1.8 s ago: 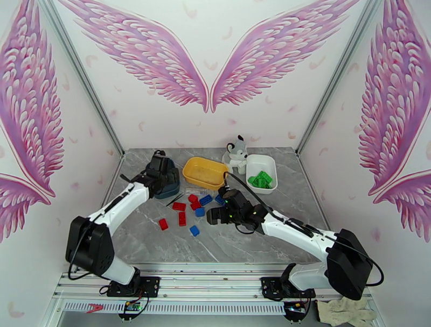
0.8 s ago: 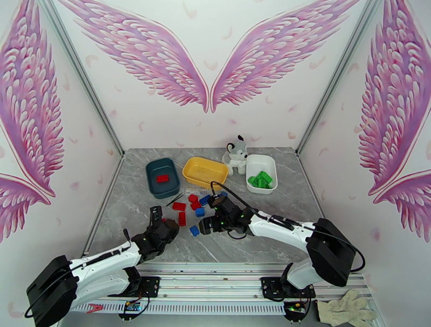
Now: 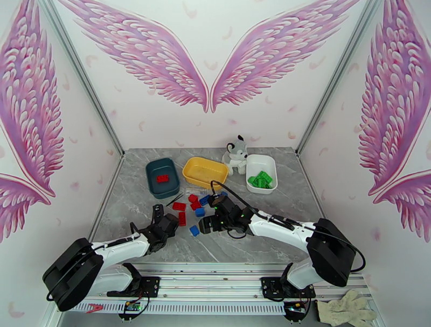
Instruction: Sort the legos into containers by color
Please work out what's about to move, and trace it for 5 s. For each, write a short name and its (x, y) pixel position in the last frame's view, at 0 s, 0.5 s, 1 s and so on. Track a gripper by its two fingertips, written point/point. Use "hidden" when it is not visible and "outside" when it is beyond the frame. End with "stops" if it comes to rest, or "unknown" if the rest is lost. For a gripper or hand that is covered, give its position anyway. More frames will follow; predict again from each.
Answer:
long red lego brick: (182, 219) (182, 219) (182, 219) (182, 219) (182, 219) hidden hidden hidden hidden (164, 190) hidden
left gripper: (161, 223)/(169, 227) (170, 219)/(177, 223) (168, 185)/(176, 188) (167, 181)/(176, 186) (181, 207)/(187, 217) (180, 218)/(189, 225) (180, 219)/(188, 224) (178, 216)/(185, 219) (168, 198)/(175, 202) (169, 181)/(175, 186) (183, 192)/(187, 202)

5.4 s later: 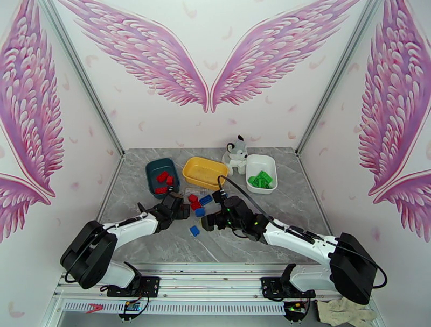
left gripper: (182, 207)/(189, 217) (184, 204)/(190, 215) (186, 204)/(191, 213) (187, 203)/(190, 211) (186, 197)/(188, 205) (184, 187)/(186, 197) (186, 186)/(189, 196) (192, 198)/(198, 208) (193, 197)/(200, 205) stops

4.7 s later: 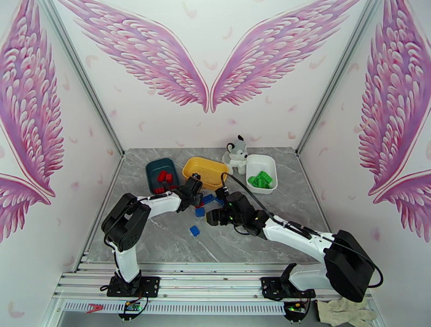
left gripper: (194, 196)/(201, 203) (194, 196)/(201, 203) (192, 197)/(199, 203) (186, 193)/(192, 199) (172, 184)/(178, 190) (178, 186)/(183, 196) (198, 208)/(201, 218) (200, 207)/(203, 217) (202, 205)/(205, 215) stops
right gripper: (209, 224)/(207, 213) (209, 224)/(207, 213) (209, 224)/(207, 213) (209, 224)/(207, 213) (209, 224)/(207, 213) (209, 223)/(208, 213) (211, 221)/(210, 210) (213, 220)/(212, 209) (215, 219)/(214, 208) stops

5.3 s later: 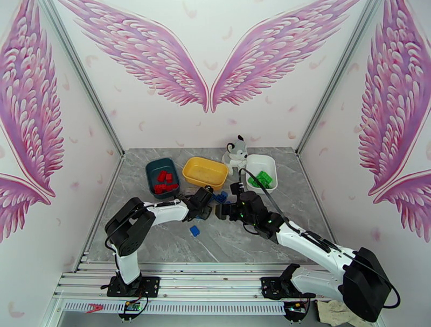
left gripper: (203, 208)/(208, 217) (204, 208)/(209, 216) (203, 208)/(207, 216) (202, 207)/(205, 216) (202, 210)/(205, 220) (204, 208)/(209, 217) (203, 208)/(209, 216) (203, 210)/(208, 217) (187, 194)/(192, 201) (176, 177)/(180, 184) (182, 179)/(183, 190)
right gripper: (218, 217)/(217, 207) (218, 217)/(218, 207) (218, 218)/(218, 207) (218, 218)/(218, 207) (218, 218)/(218, 207) (218, 218)/(218, 207) (218, 218)/(218, 207) (218, 218)/(218, 207) (216, 220)/(215, 209) (211, 223)/(211, 212) (206, 225)/(204, 215)

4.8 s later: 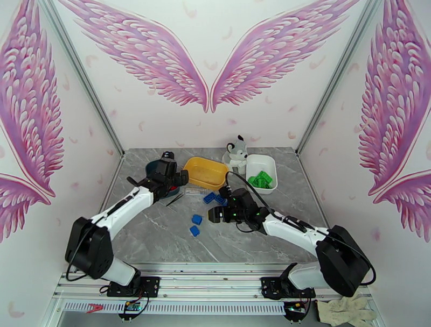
small blue lego brick: (197, 220) (197, 220) hidden hidden hidden hidden hidden hidden hidden (211, 173) (211, 173)
left gripper: (187, 172)/(187, 182) (176, 189)/(176, 201) (171, 196)/(171, 207) (170, 196)/(171, 206) (170, 196)/(172, 206) (170, 196)/(172, 205) (171, 195)/(173, 204) (176, 191)/(179, 199) (181, 191)/(183, 200) (175, 188)/(178, 196) (166, 188)/(170, 197)
right gripper: (210, 221)/(209, 211) (199, 231)/(195, 221) (194, 236)/(188, 227) (195, 235)/(188, 225) (196, 230)/(190, 221) (197, 225)/(191, 216) (198, 220)/(194, 212) (206, 196)/(202, 189) (210, 176)/(208, 168) (197, 199)/(194, 189) (194, 232)/(189, 221)

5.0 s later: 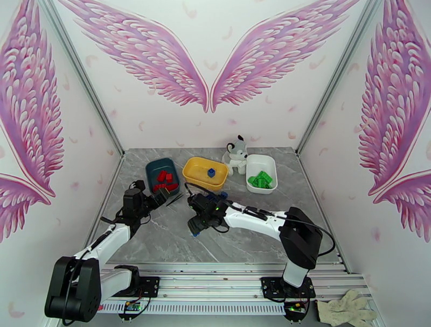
small blue lego brick: (195, 231) hidden hidden hidden hidden hidden (207, 180) stops
left gripper: (166, 188)/(169, 197) (166, 188)/(169, 197) (166, 188)/(169, 197) (172, 191)/(175, 199) (188, 193)/(189, 203) stops
right gripper: (194, 234)/(189, 223) (193, 242)/(187, 232) (194, 239)/(188, 232) (201, 222)/(197, 215) (209, 184)/(206, 177) (205, 178)/(204, 168) (218, 202)/(215, 191) (220, 211)/(218, 200) (220, 212)/(218, 202) stops

